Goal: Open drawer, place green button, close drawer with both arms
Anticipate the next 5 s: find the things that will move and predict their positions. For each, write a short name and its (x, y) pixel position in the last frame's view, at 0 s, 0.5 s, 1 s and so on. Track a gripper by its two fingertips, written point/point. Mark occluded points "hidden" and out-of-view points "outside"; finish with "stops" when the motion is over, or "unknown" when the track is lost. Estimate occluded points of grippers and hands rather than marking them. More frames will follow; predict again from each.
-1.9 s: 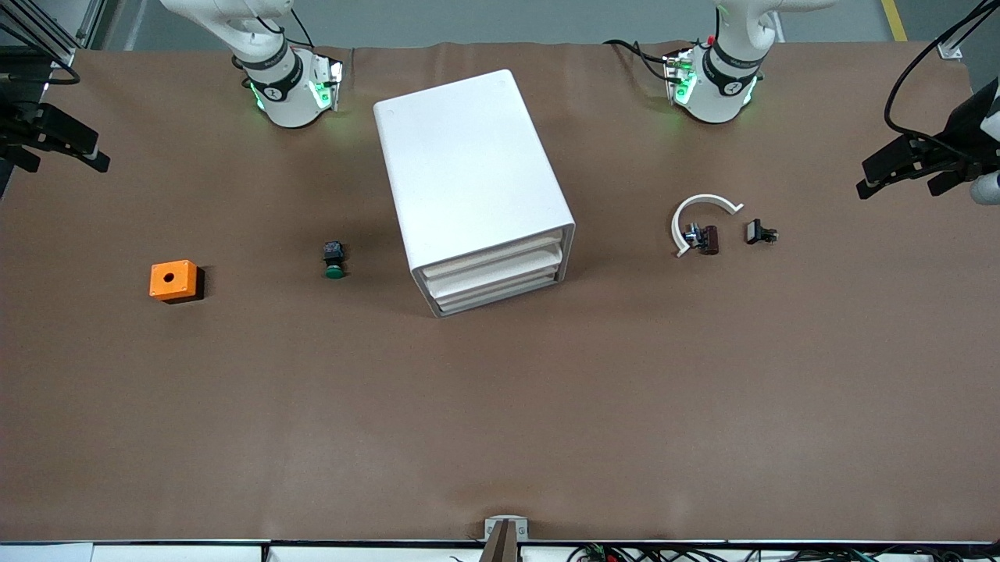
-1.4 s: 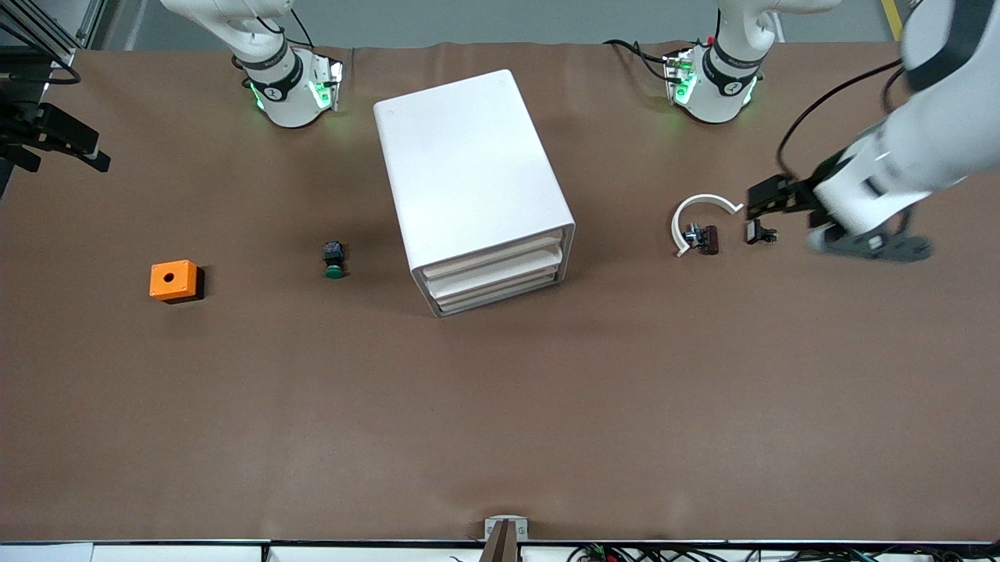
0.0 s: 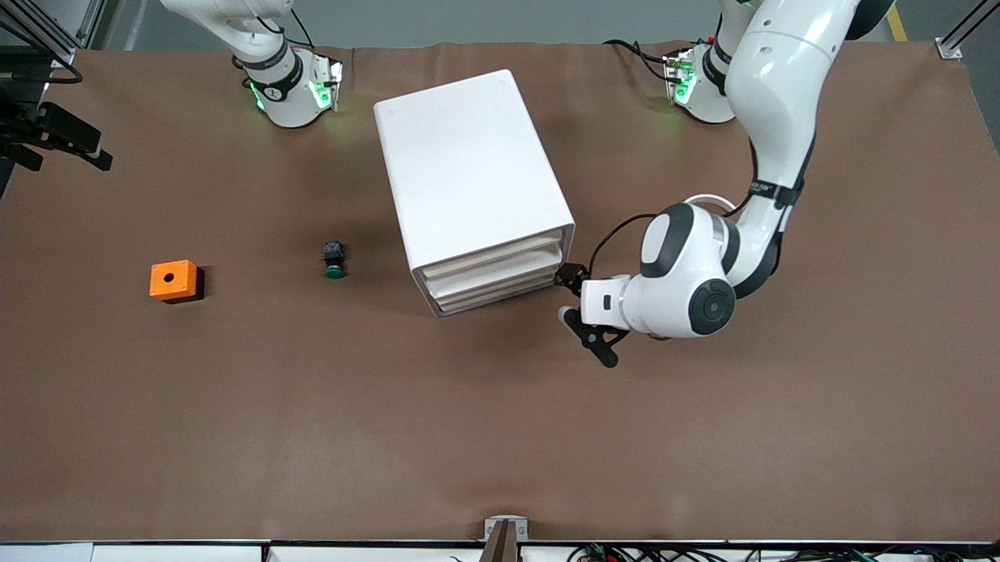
white drawer: (480, 223) (480, 223) (480, 223) (480, 223) (480, 223) (480, 224) (481, 228) (489, 245) (496, 264) (505, 286) (514, 308)
robot's left gripper: (558, 281)/(587, 313) (533, 290)/(555, 323) (519, 284)/(535, 318) (516, 280)/(530, 315) (510, 279)/(520, 306) (511, 285)/(512, 289) (515, 291)/(516, 294) (525, 309)/(526, 313) (533, 326)/(534, 329) (545, 349)/(546, 353) (557, 368)/(559, 371)
robot's right gripper: (42, 164)/(107, 164) (45, 164)/(110, 164) (45, 164)/(110, 164) (45, 164)/(111, 163) (46, 164)/(111, 163) (45, 164)/(111, 163) (45, 164)/(110, 163) (45, 164)/(110, 163) (45, 164)/(110, 163) (26, 163)/(91, 164) (91, 224)/(147, 225)

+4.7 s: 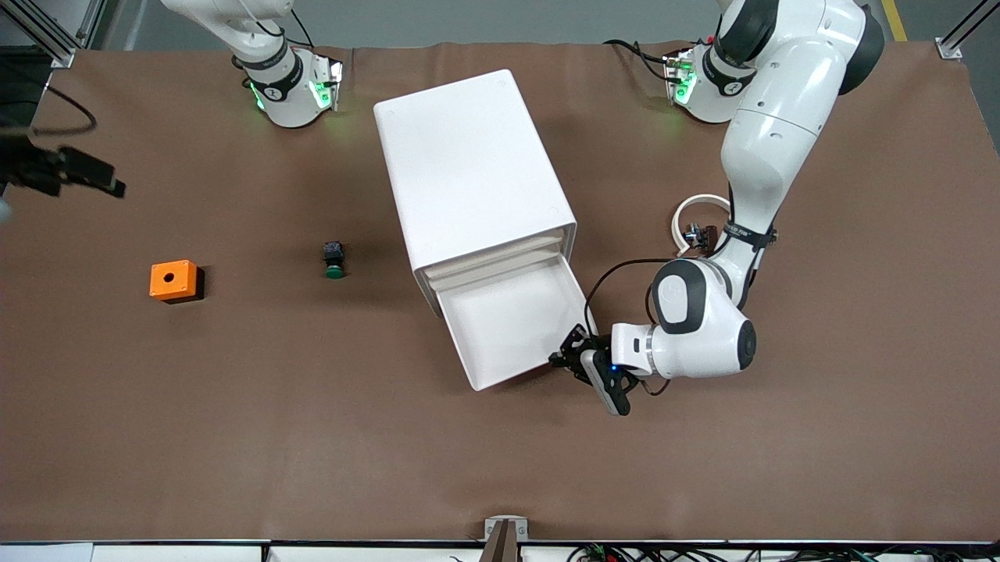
white drawer: (509, 298) (516, 316) (509, 322) stops
green push button: (334, 259) (334, 259) (334, 259) (334, 259) (334, 259) (334, 259) (333, 257) (327, 252) (337, 253) (386, 278) (425, 302)
robot's left gripper: (551, 359)/(553, 363) (561, 373)/(563, 376) (575, 382)/(590, 404) (595, 386)/(625, 426) (664, 366)/(700, 405) (761, 336)/(815, 362) (818, 276)/(881, 292) (856, 248)/(928, 251) (860, 232)/(934, 237) stops
robot's right gripper: (63, 192)/(123, 194) (136, 243)/(187, 242) (270, 248)/(315, 241) (321, 259)/(362, 251) (319, 260)/(358, 252) (313, 262)/(350, 256) (323, 263)/(342, 260) (311, 253)/(330, 250) (320, 248)/(343, 248) (392, 263)/(413, 271) (427, 291)/(446, 302)

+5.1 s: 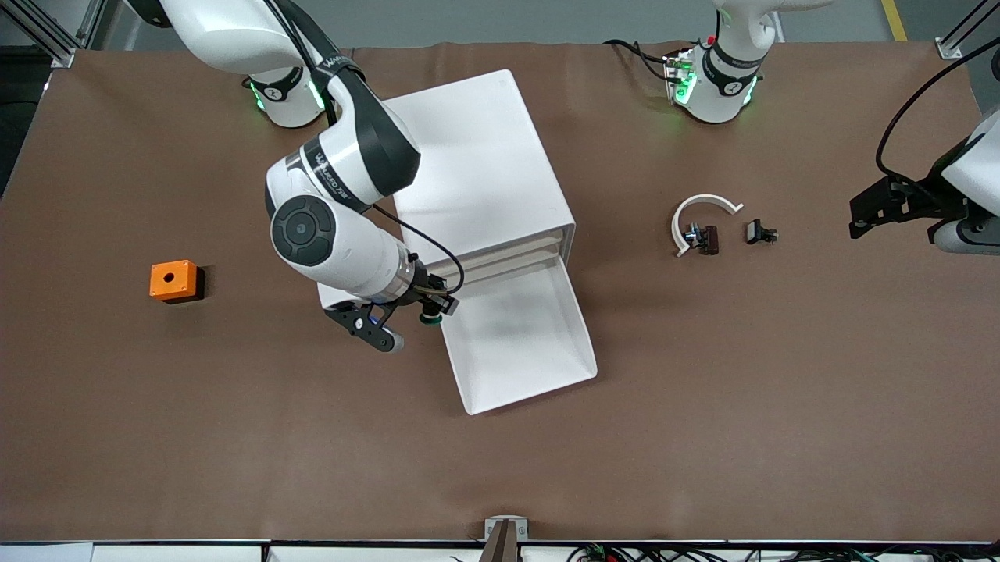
green push button: (433, 308) (454, 315) (475, 323) (496, 331) (506, 336) (512, 341) (520, 347) stops
robot's left gripper: (854, 233)/(926, 238) (853, 234)/(925, 238) (853, 234)/(925, 239) (853, 234)/(925, 239) (853, 234)/(925, 239) (853, 234)/(925, 239) (851, 233)/(923, 239) (822, 251)/(888, 259) (767, 320)/(823, 327) (694, 373)/(745, 380) (612, 394)/(658, 400)
robot's right gripper: (427, 292)/(446, 303) (437, 299)/(452, 315) (480, 317)/(490, 337) (502, 317)/(511, 336) (512, 324)/(519, 342) (514, 327)/(524, 347) (507, 318)/(523, 357) (470, 306)/(491, 350) (376, 279)/(420, 309) (222, 256)/(283, 257) (107, 241)/(174, 243)

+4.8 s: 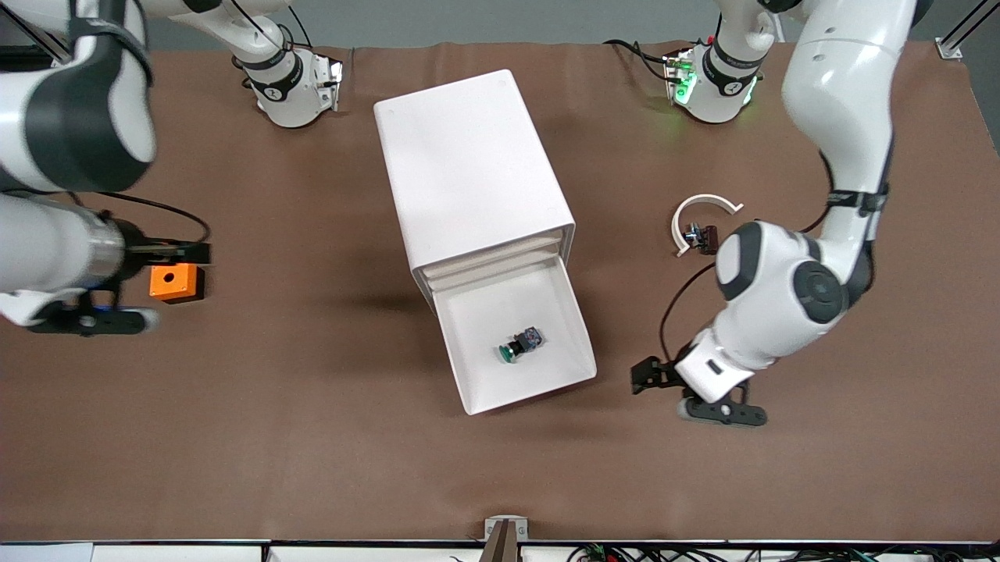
white drawer: (509, 322) (509, 322) (509, 322) (509, 322) (509, 322) (509, 319) (501, 294) (494, 273) (492, 267) (490, 259) (486, 247)
green push button: (520, 345) (520, 345) (520, 345) (520, 345) (520, 345) (519, 343) (511, 319) (503, 298) (503, 292) (500, 286) hidden
robot's left gripper: (636, 390)/(682, 396) (596, 405)/(640, 408) (582, 408)/(624, 410) (558, 402)/(599, 404) (568, 409)/(609, 410) (560, 399)/(600, 401) (550, 378)/(591, 381) (523, 350)/(563, 354) (505, 333)/(545, 336) (500, 327)/(540, 330) (486, 314)/(526, 315)
robot's right gripper: (139, 252)/(204, 253) (89, 216)/(156, 218) (55, 166)/(126, 171) (38, 191)/(108, 190) (56, 161)/(123, 160) (57, 170)/(124, 172) (48, 164)/(115, 166) (42, 158)/(109, 162) stops

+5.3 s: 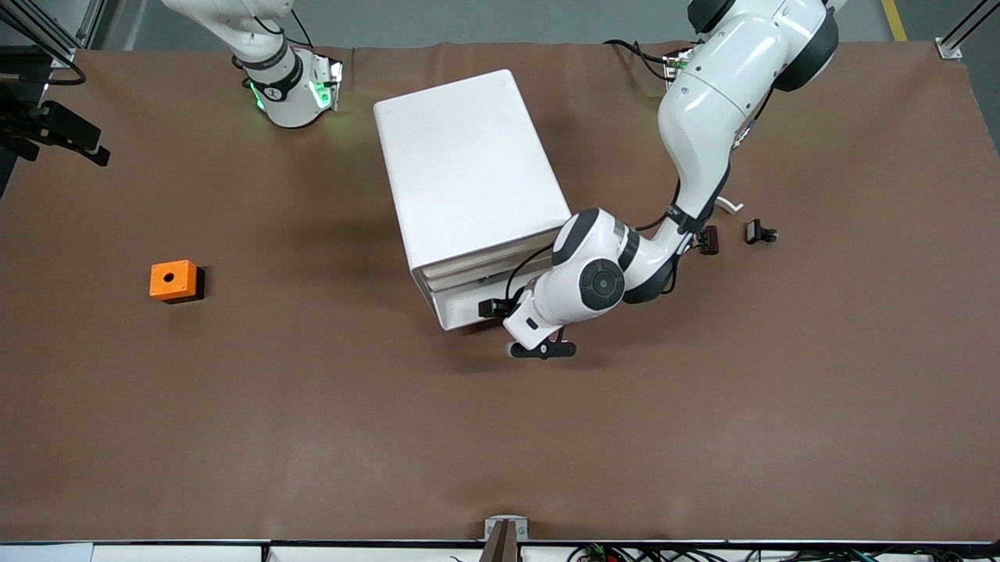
robot's left gripper: (484, 312)/(524, 312) (472, 302)/(511, 300) (467, 297)/(506, 293) (474, 301)/(512, 295) (519, 324)/(561, 318) (620, 316)/(667, 316) (748, 284)/(802, 290) (870, 223)/(936, 220) (907, 198)/(983, 197) (912, 179)/(992, 179) (891, 198)/(965, 197)

